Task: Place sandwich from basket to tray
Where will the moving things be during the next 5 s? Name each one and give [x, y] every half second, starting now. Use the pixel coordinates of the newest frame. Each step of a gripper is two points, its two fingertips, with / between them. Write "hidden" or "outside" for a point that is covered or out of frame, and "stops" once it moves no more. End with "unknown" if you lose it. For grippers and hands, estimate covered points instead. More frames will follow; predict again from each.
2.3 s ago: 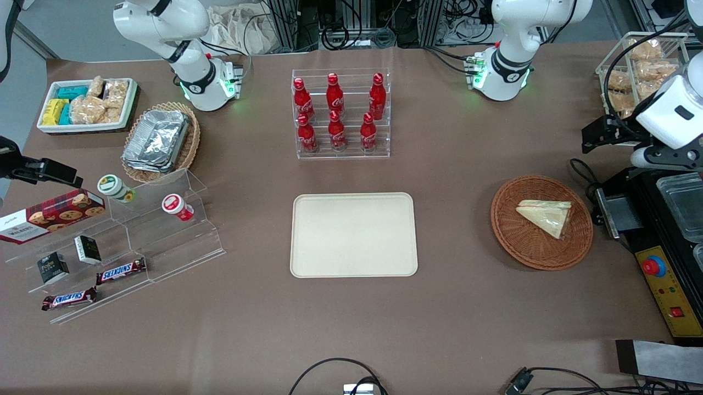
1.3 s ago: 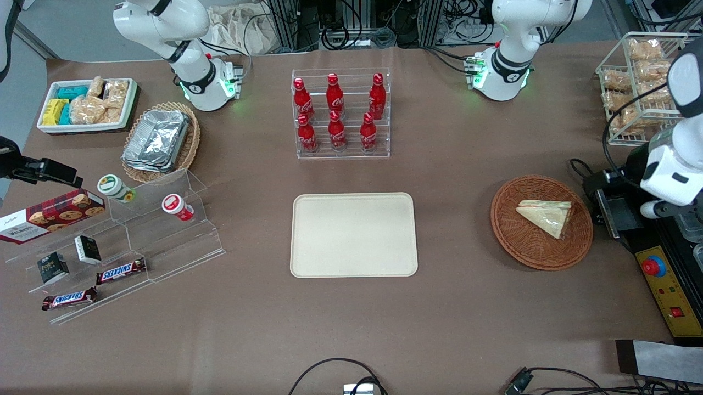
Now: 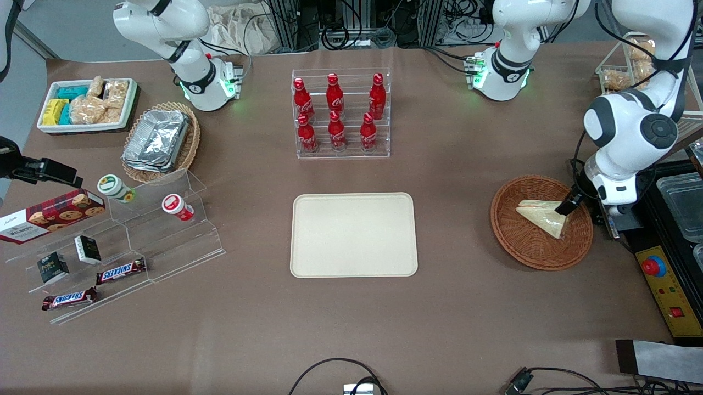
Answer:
wrapped triangular sandwich: [547, 216] [547, 215] [548, 214] [547, 212] [543, 208] [526, 209] [502, 213] [477, 216] [442, 224] [410, 227] [396, 229]
gripper: [559, 211]/[574, 189] [555, 214]/[569, 194] [556, 211]/[562, 202] [557, 210]/[560, 206] [550, 206]/[554, 203] [549, 200]/[555, 199] [534, 198]/[540, 198] [484, 203]/[489, 202] [446, 209]/[451, 208] [413, 216]/[418, 215] [398, 222]/[403, 221]

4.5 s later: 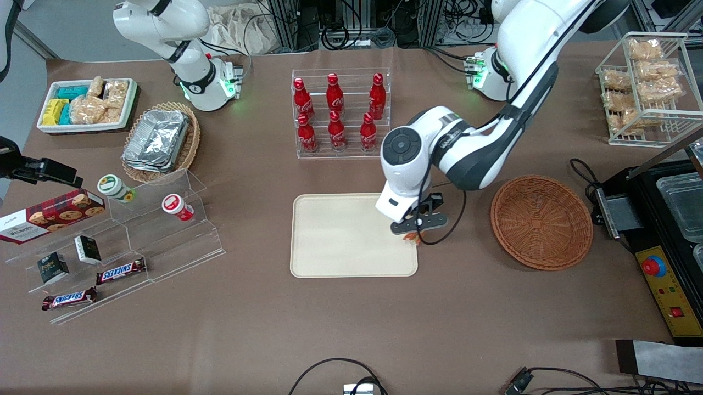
wrapped triangular sandwich: [411, 227] [397, 229] [390, 228] [389, 228] [389, 228] hidden hidden hidden [390, 228] stops
gripper: [416, 216]/[420, 215] [399, 222]/[404, 221] [393, 222]/[398, 221] [389, 223]/[396, 221] [383, 227]/[400, 224] [381, 237]/[402, 230] [392, 253]/[415, 243] [418, 266]/[443, 251] [450, 269]/[480, 247] [500, 257]/[536, 240] [554, 227]/[594, 216]

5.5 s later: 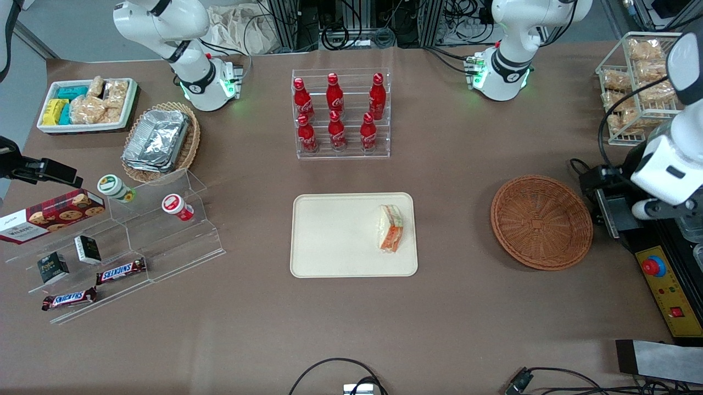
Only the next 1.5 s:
gripper: [585, 189]/[631, 184] [593, 146]/[643, 144] [588, 142]/[637, 141] [586, 143]/[634, 142]

